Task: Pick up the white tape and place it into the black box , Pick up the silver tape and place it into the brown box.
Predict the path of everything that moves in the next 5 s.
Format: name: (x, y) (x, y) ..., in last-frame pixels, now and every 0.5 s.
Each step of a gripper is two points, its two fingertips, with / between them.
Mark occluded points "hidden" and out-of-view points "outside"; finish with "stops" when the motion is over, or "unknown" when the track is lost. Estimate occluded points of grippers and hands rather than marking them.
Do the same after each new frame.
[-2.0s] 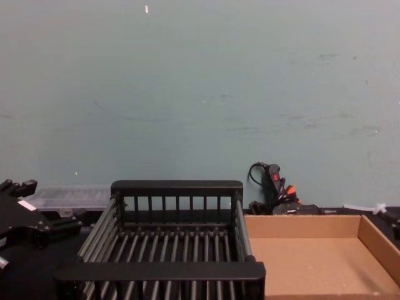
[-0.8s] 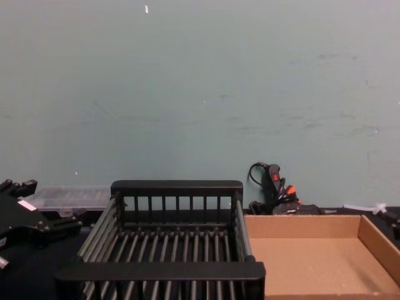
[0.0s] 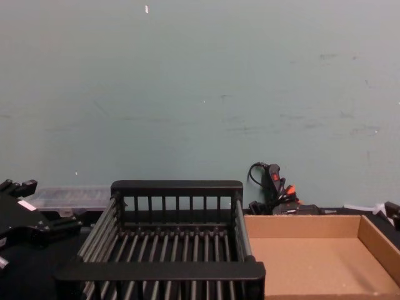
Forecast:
right gripper: (387, 206)/(399, 178) (389, 204)/(399, 176) (388, 221)/(399, 192) (393, 269)/(399, 236) outside outside outside outside outside outside outside

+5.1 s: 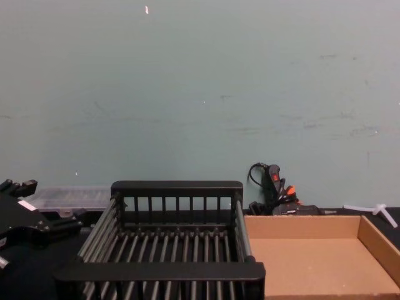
silver tape roll: hidden hidden hidden (379, 259) (356, 222) (337, 222) (330, 238) (330, 252) (330, 260) stops
right gripper: outside outside outside (384, 238)/(392, 232) (364, 203)/(373, 195) (342, 205)/(352, 197) (330, 215)/(346, 203) (324, 220)/(350, 199) (318, 224)/(354, 196) (316, 225)/(358, 192) (319, 224)/(363, 191)

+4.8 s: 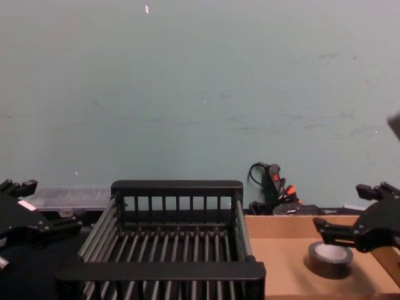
right gripper: (316, 222)/(359, 189) (323, 228)/(368, 194) (329, 252)/(374, 216) (326, 291)/(365, 267) (322, 299)/(351, 299) outside outside outside outside outside outside

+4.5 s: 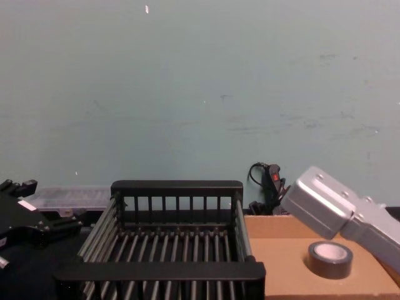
white tape roll: hidden hidden hidden hidden hidden hidden (238, 283) (240, 237) (226, 198) (206, 191) (185, 199)
right gripper: outside outside outside outside outside outside (248, 249)/(256, 238) (251, 206)/(258, 196) (237, 171)/(244, 163) (217, 167)/(224, 159) (197, 176)/(204, 169)

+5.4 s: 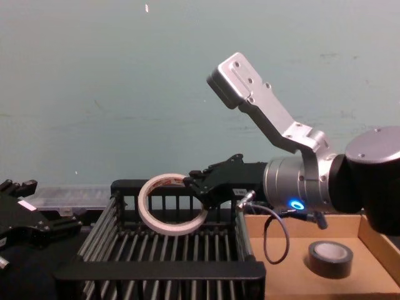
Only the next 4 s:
white tape roll: (173, 204) (174, 249) stops
right gripper: (184, 181)/(191, 174) (179, 187)/(195, 169) (176, 187)/(204, 159) (195, 177)/(232, 145) (260, 170)/(300, 138) (313, 213)/(355, 181) (325, 230)/(368, 199) (327, 234)/(369, 202) (327, 234)/(369, 202)

